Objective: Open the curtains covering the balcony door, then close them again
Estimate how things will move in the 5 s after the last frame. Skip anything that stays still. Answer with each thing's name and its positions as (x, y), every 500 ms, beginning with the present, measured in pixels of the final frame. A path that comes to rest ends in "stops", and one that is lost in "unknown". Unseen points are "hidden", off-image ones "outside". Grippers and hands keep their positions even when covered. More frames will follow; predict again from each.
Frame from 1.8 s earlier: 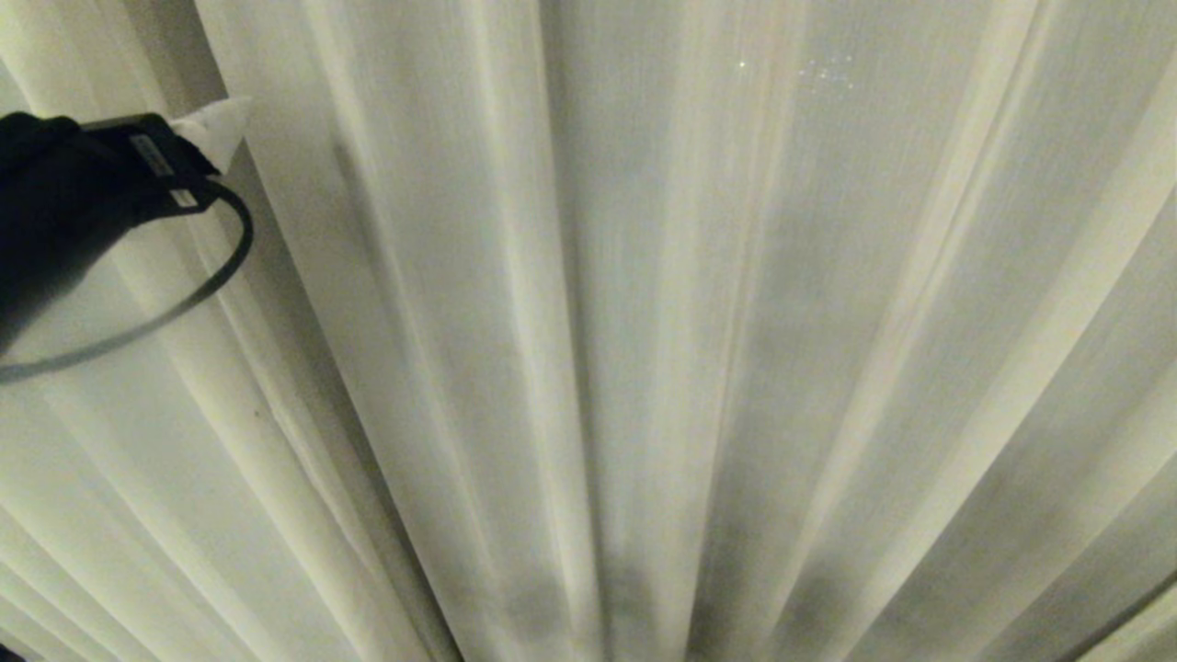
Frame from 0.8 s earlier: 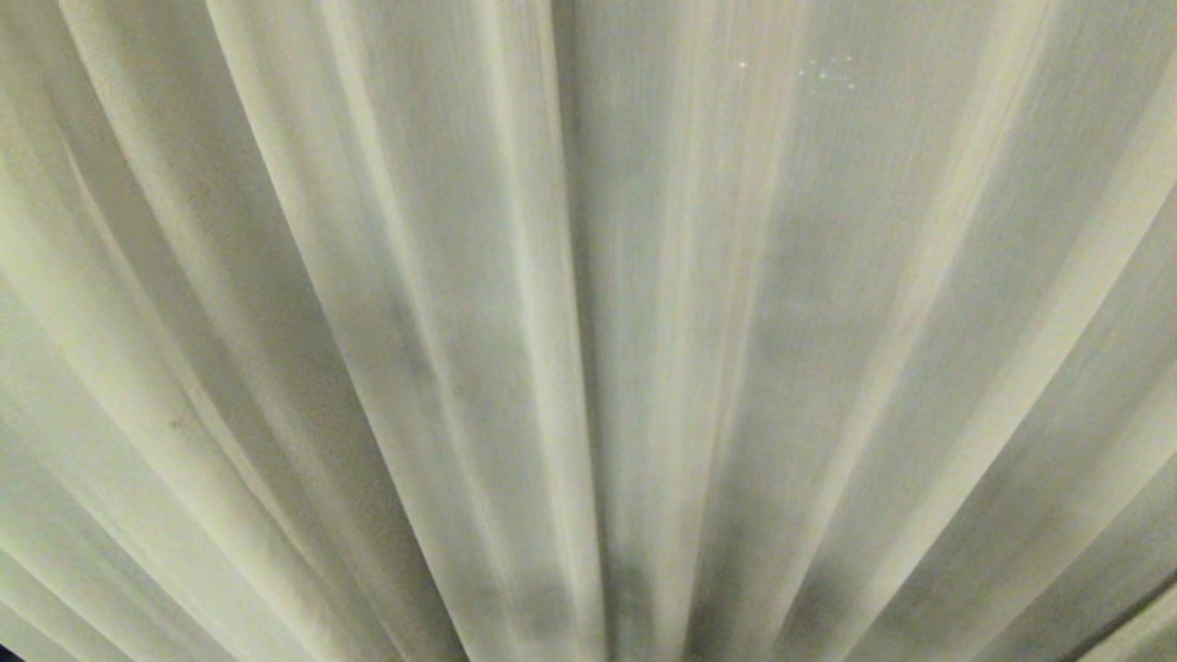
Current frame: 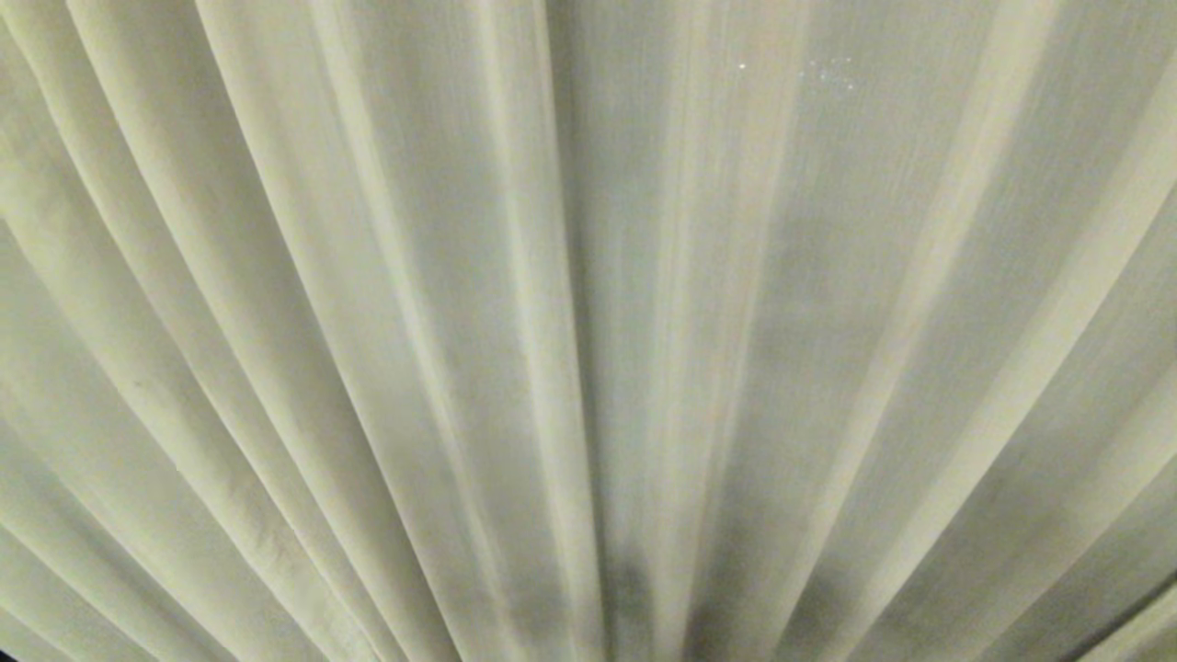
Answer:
beige heavy curtain: (1148, 634) (1148, 634) (1148, 634) (1148, 634) (1148, 634) (1148, 634) (1145, 632) (1141, 629) (1134, 622) (1113, 599) (1098, 580)

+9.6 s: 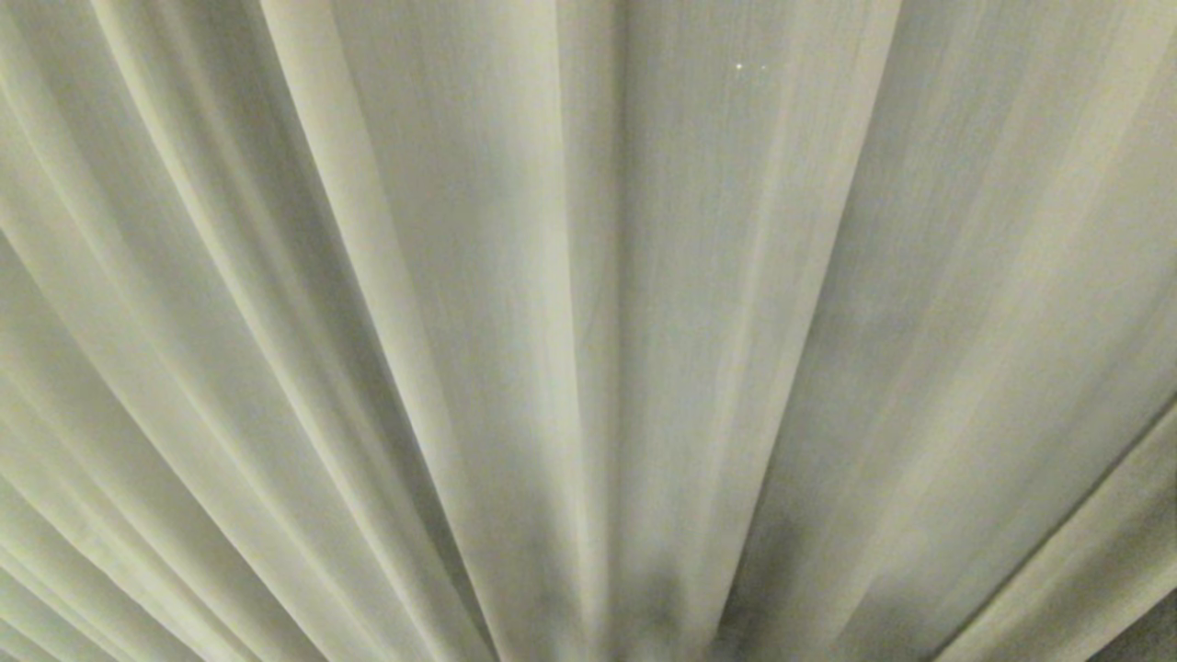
beige heavy curtain: (1094, 576) (1094, 576) (1094, 576) (1094, 576) (1094, 575) (1090, 564) (1074, 522) (1051, 461) (1020, 403) (989, 374) (980, 367)

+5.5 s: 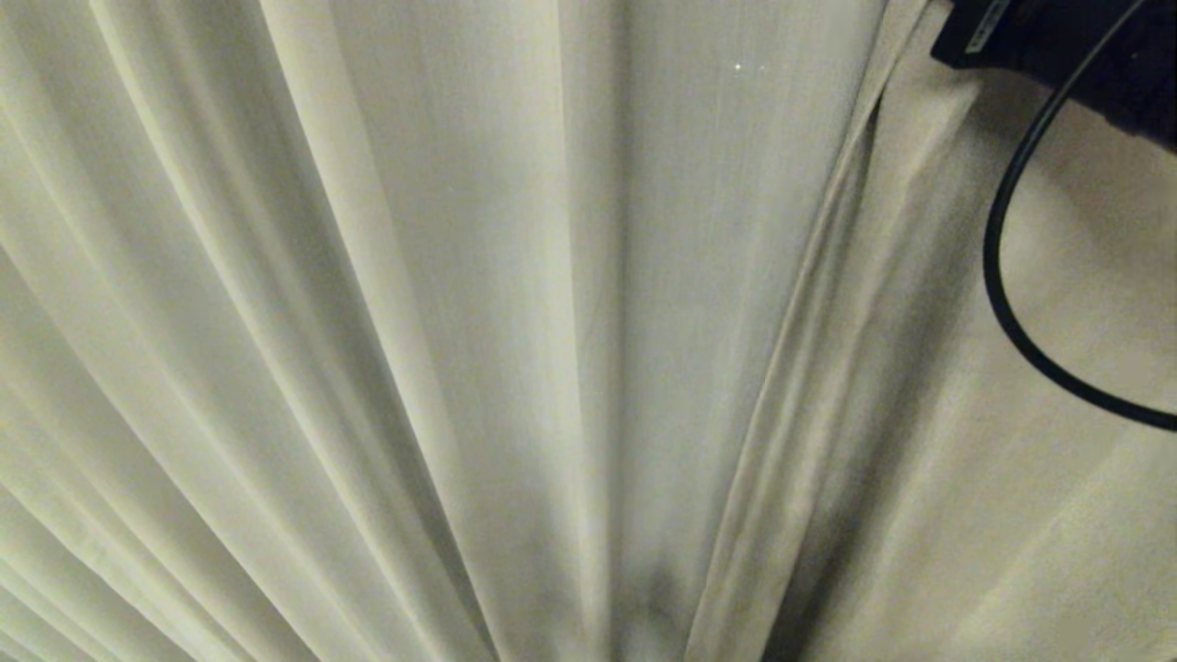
beige heavy curtain: (971, 360) (956, 357) (942, 351) (923, 344) (894, 337) (880, 335) (890, 338) (914, 342) (951, 345) (943, 341) (884, 330)
robot's right gripper: (867, 6) (821, 10) (779, 33) (722, 54) (642, 57) (591, 49) (626, 32) (741, 30) (821, 73) (978, 236) (1051, 357)

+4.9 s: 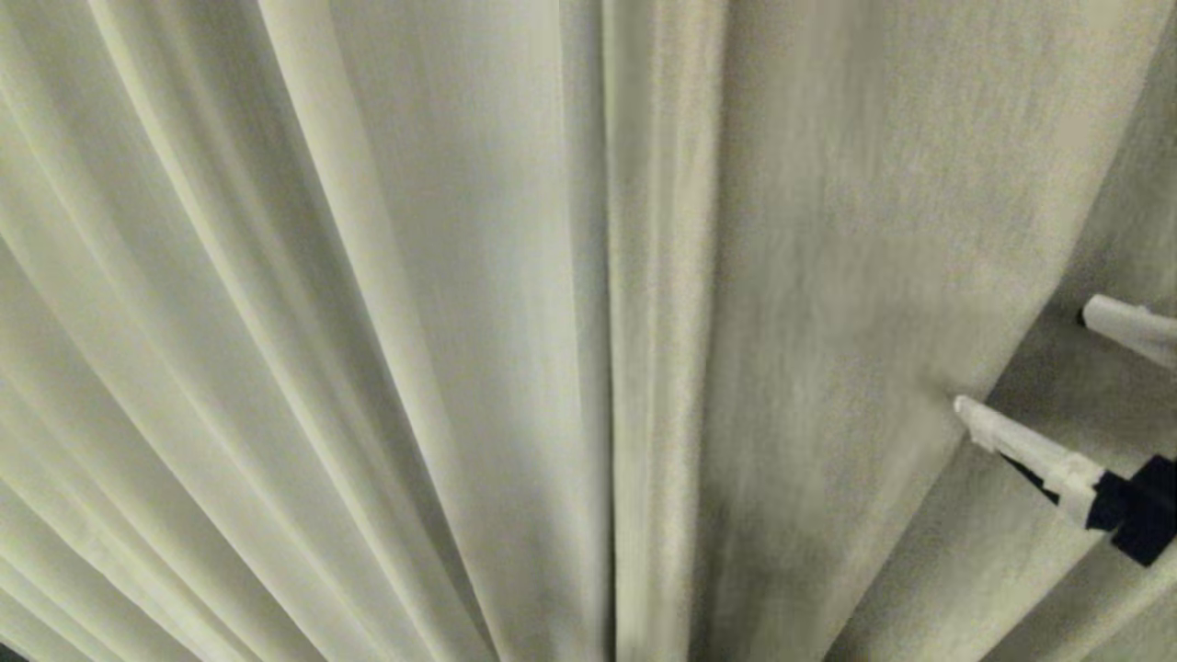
beige heavy curtain: (894, 331) (821, 324) (749, 317) (691, 311) (663, 308) (635, 312) (610, 320) (600, 323) stops
beige heavy curtain: hidden hidden hidden hidden hidden hidden (20, 644) (28, 638) (37, 630) (40, 628) (46, 620)
robot's right gripper: (1047, 350) (1059, 385) (1091, 433) (1146, 514) (1164, 632) outside outside outside stops

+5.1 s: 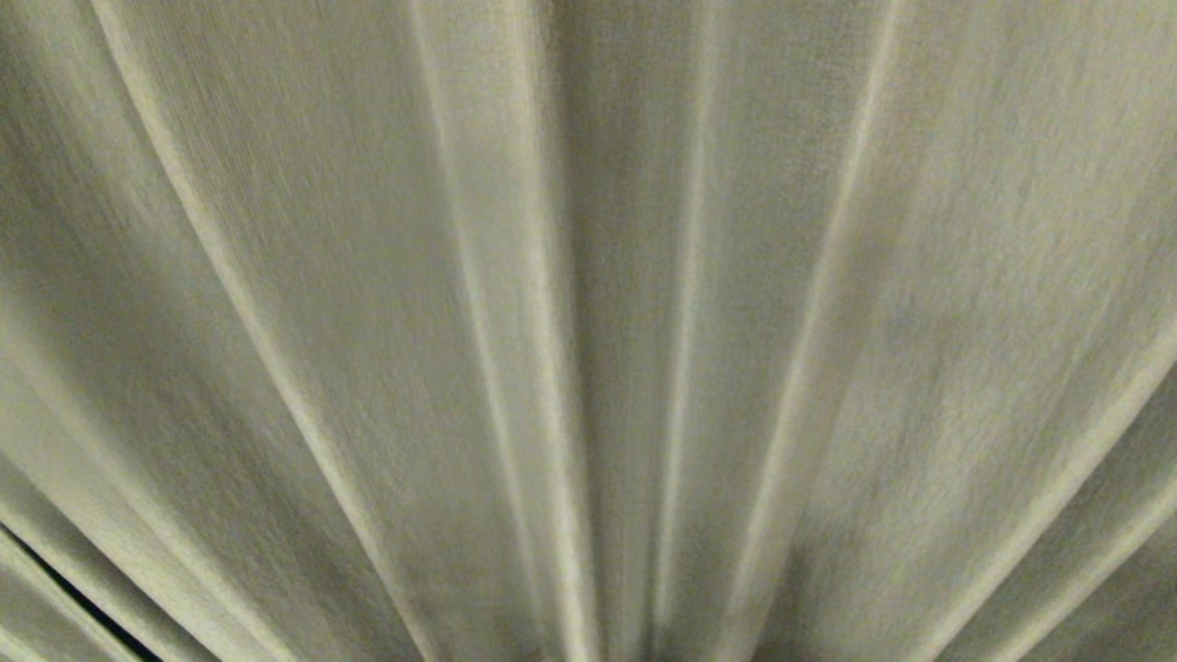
beige heavy curtain: (598, 326) (598, 326) (598, 326) (599, 325) (603, 323) (611, 320) (631, 314) (665, 311) (721, 312) (777, 316) (780, 316)
beige heavy curtain: (48, 618) (48, 618) (48, 618) (50, 616) (57, 607) (73, 585) (95, 540) (120, 473) (154, 394) (194, 362) (197, 362)

